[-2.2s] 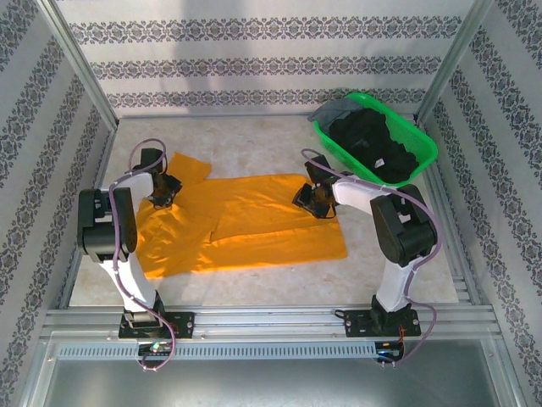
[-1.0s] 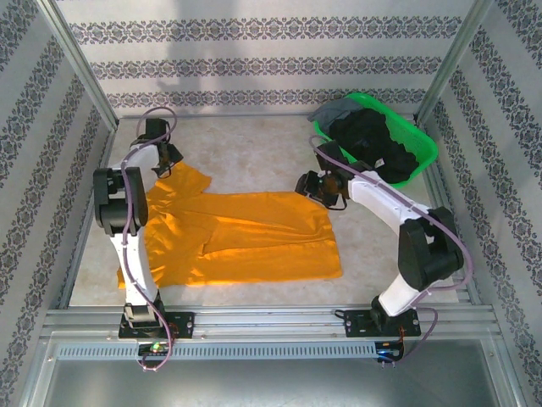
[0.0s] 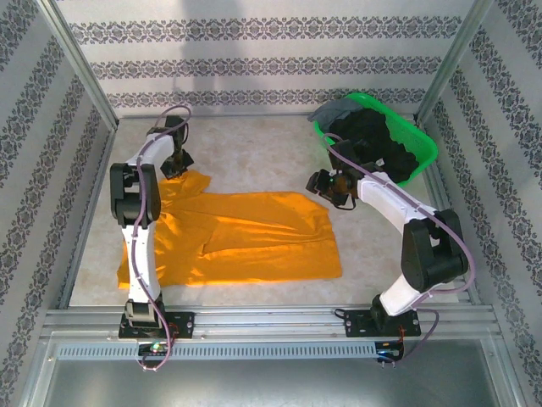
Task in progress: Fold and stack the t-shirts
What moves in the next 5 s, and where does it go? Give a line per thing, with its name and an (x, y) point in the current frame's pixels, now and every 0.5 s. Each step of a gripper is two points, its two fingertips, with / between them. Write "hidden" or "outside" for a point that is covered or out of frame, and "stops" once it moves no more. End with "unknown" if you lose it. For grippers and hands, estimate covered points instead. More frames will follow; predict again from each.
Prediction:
robot's left gripper: (178, 174)/(178, 174) (172, 174)/(172, 174) (170, 185)/(170, 185) (169, 187)/(169, 187) (168, 196)/(168, 196) (167, 201)/(167, 201) (167, 201)/(167, 201) (167, 202)/(167, 201) (167, 202)/(168, 202) (166, 192)/(166, 192) (161, 175)/(161, 175)
robot's right gripper: (312, 189)/(325, 196) (304, 186)/(317, 189) (304, 200)/(315, 201) (306, 200)/(307, 199) (297, 220)/(297, 219) (290, 223)/(302, 220) (292, 224)/(303, 225) (294, 227)/(302, 227) (301, 227)/(301, 227) (310, 199)/(310, 199) (320, 176)/(320, 176)

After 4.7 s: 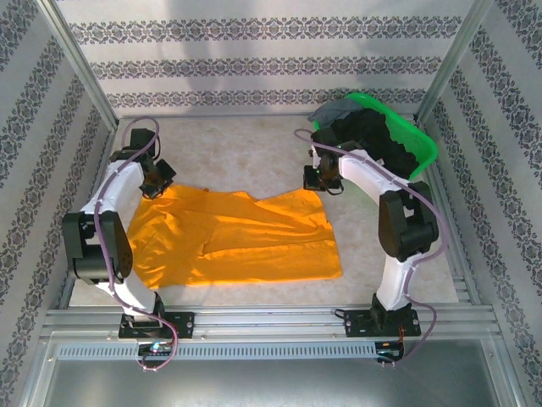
orange t-shirt: (226, 237) (229, 233) (230, 235) (231, 246) (231, 250) (231, 250) (231, 250) (231, 250) (232, 250) (239, 248) (256, 242)
robot's left gripper: (167, 185)/(167, 185) (159, 173)/(159, 173) (156, 186)/(156, 186) (139, 232)/(139, 231) (130, 243)/(130, 243) (133, 253)/(134, 252) (136, 257)/(136, 257) (141, 262)/(141, 262) (141, 263)/(141, 262) (143, 260)/(144, 260) (163, 254)/(164, 254)
robot's right gripper: (311, 188)/(312, 188) (322, 175)/(323, 175) (324, 182)/(324, 182) (334, 214)/(335, 214) (333, 220)/(333, 220) (335, 226)/(335, 226) (336, 223)/(338, 222) (332, 224)/(343, 223) (325, 228)/(329, 229) (325, 230)/(333, 235) (345, 212)/(352, 218)

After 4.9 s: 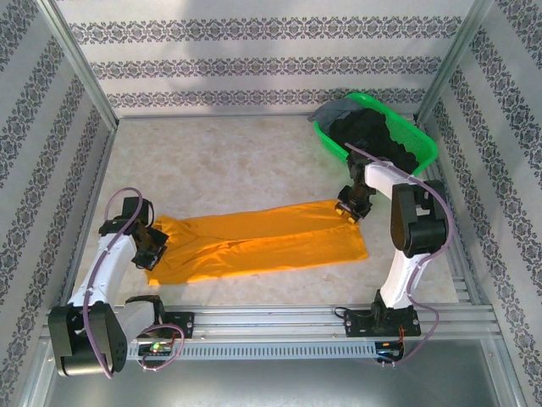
orange t-shirt: (256, 242) (258, 242) (258, 242) (258, 242) (256, 242) (255, 240) (252, 228) (252, 206) stops
robot's left gripper: (161, 254)/(161, 254) (185, 263)/(185, 263) (198, 259)/(198, 259) (203, 264)/(203, 264) (191, 259)/(202, 248) (183, 236)/(187, 230) (175, 224)/(178, 218) (168, 199)/(176, 186) (192, 204)/(202, 195) (204, 208)/(215, 200) (222, 214)/(225, 212)
robot's right gripper: (342, 214)/(349, 219) (343, 213)/(352, 219) (342, 203)/(354, 209) (339, 201)/(351, 207) (324, 212)/(335, 217) (301, 220)/(309, 223) (298, 207)/(306, 211) (289, 179)/(301, 185) (278, 176)/(291, 181) (279, 181)/(292, 186) (279, 180)/(292, 186)

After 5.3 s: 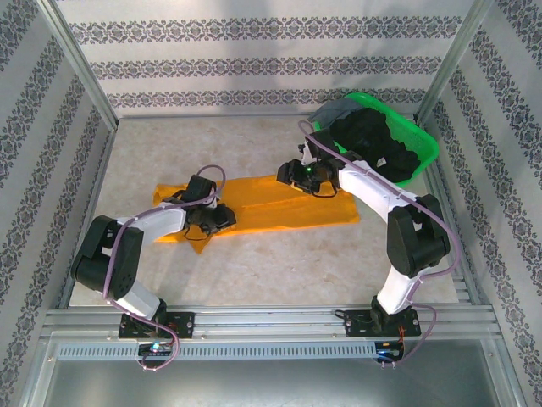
orange t-shirt: (252, 206) (252, 206) (252, 206) (252, 206) (252, 206) (253, 206) (254, 204) (254, 204) (254, 204) (254, 204) (271, 200)
robot's left gripper: (231, 224)/(235, 222) (217, 216)/(225, 211) (171, 223)/(179, 214) (176, 228)/(182, 222) (179, 222)/(180, 221) (177, 215)/(177, 214) (173, 195)/(174, 195) (168, 198)/(172, 194) (178, 208)/(184, 201) (203, 231)/(207, 225) (205, 184)/(209, 178)
robot's right gripper: (279, 180)/(292, 185) (269, 184)/(281, 190) (251, 197)/(262, 201) (251, 197)/(262, 201) (251, 197)/(262, 201) (252, 196)/(263, 200) (254, 196)/(265, 200) (261, 196)/(272, 200) (313, 184)/(318, 185) (323, 194)/(329, 194) (322, 230)/(328, 230)

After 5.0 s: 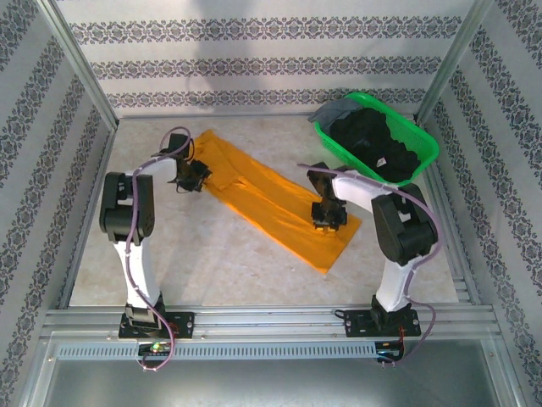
orange t-shirt: (271, 200) (268, 198) (268, 198) (269, 199) (269, 199) (267, 199) (261, 204) (257, 195) (256, 188) (256, 180) (256, 177)
robot's left gripper: (204, 185)/(208, 178) (237, 148)/(243, 139) (223, 160)/(231, 148) (232, 257)/(244, 247) (244, 279)/(253, 271) (262, 275)/(263, 274) (238, 288)/(238, 288) (236, 244)/(236, 244) (234, 190)/(234, 190) (224, 200)/(231, 187) (227, 237)/(232, 226)
robot's right gripper: (323, 229)/(328, 230) (277, 247)/(285, 251) (308, 239)/(320, 245) (309, 265)/(320, 268) (307, 267)/(308, 267) (305, 268)/(305, 268) (300, 279)/(300, 279) (291, 245)/(291, 245) (280, 184)/(281, 185) (286, 181)/(301, 188) (283, 222)/(296, 228)

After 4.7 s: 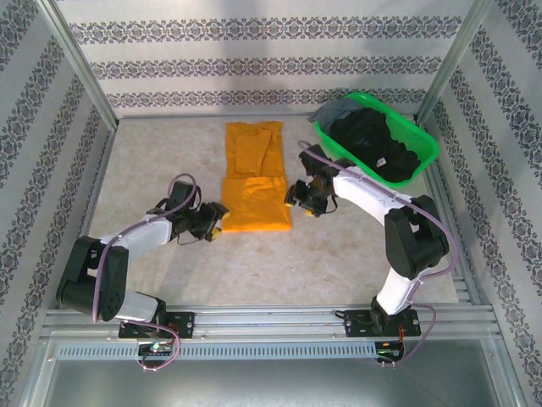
orange t-shirt: (256, 177) (256, 178) (257, 184) (259, 183) (262, 181) (264, 180) (264, 179) (264, 178) (246, 172) (199, 158) (152, 144)
robot's left gripper: (221, 228)/(228, 215) (232, 231)/(233, 229) (231, 240)/(231, 240) (230, 245)/(230, 245) (231, 184)/(231, 184) (238, 152)/(242, 143) (247, 190)/(254, 175) (282, 210)/(286, 194) (276, 197)/(276, 196) (184, 163)/(184, 163) (164, 164)/(164, 162)
robot's right gripper: (289, 204)/(304, 211) (283, 222)/(290, 226) (288, 229)/(288, 229) (287, 251)/(288, 251) (289, 194)/(289, 194) (289, 147)/(295, 155) (299, 159)/(312, 170) (304, 186)/(315, 198) (308, 184)/(318, 196) (307, 185)/(317, 197) (302, 184)/(312, 196)

